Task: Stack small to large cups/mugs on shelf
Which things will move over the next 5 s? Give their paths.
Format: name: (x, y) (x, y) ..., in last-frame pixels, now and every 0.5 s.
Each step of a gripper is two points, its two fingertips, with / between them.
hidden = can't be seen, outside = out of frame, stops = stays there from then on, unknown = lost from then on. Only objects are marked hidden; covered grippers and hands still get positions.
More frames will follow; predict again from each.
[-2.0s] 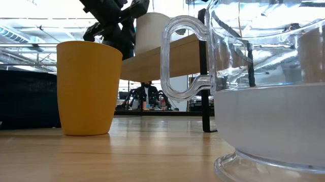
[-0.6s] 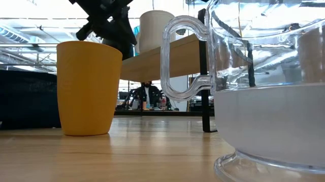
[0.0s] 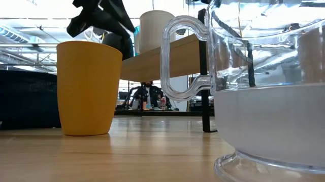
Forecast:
white mug: (156, 32) (156, 32) (156, 32) (156, 33) (154, 33) (151, 34) (148, 35) (146, 36) stops
robot's left gripper: (131, 37)/(136, 32) (143, 7)/outside outside outside outside outside outside outside outside outside outside
robot's right gripper: outside/(195, 4) (195, 1)/(195, 1) (185, 42)/(185, 42) (175, 42)/(175, 42) (174, 44)/(174, 44) (169, 42)/(169, 42) (164, 39)/(164, 39) (163, 38)/(163, 38) (182, 36)/(182, 36) outside outside

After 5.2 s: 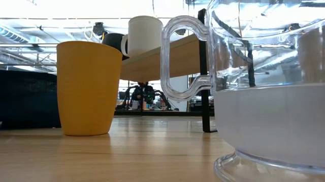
orange cup: (88, 87) (88, 87) (88, 87) (88, 87) (88, 87) (88, 87) (89, 87) (84, 83) (73, 71) hidden hidden
robot's left gripper: outside outside outside (80, 30)/(82, 22) (78, 53)/(80, 47) (82, 55)/(85, 49) (79, 60)/(81, 54) (75, 76)/(78, 71) (80, 71)/(81, 71) outside outside
robot's right gripper: outside outside outside outside/(309, 27) outside/(302, 22) outside/(297, 21) outside/(297, 21) outside/(297, 21) outside/(296, 19) outside outside

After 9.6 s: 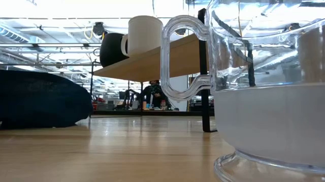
orange cup: hidden hidden hidden hidden hidden hidden (178, 4) (178, 22) (176, 33) (172, 40) (170, 40)
robot's right gripper: outside outside outside outside outside outside (175, 3)/(179, 16) (175, 33)/(181, 43) (176, 50)/(182, 58) (171, 59)/(176, 66) (169, 59)/(175, 67)

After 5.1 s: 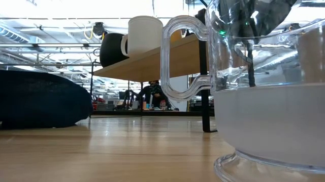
robot's right gripper: (169, 59)/(175, 67) (169, 60)/(176, 69) (168, 58)/(175, 68) (168, 58)/(175, 68) (168, 58)/(175, 69) (168, 59)/(176, 71) (177, 58)/(184, 70) (191, 12)/(193, 37) outside outside outside

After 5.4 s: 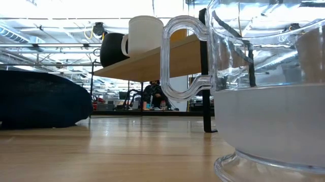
tan cup: (315, 66) (315, 66) (317, 65) (321, 64) (323, 38) hidden hidden hidden hidden hidden hidden
robot's right gripper: outside outside/(309, 52) outside outside outside outside outside outside outside outside outside

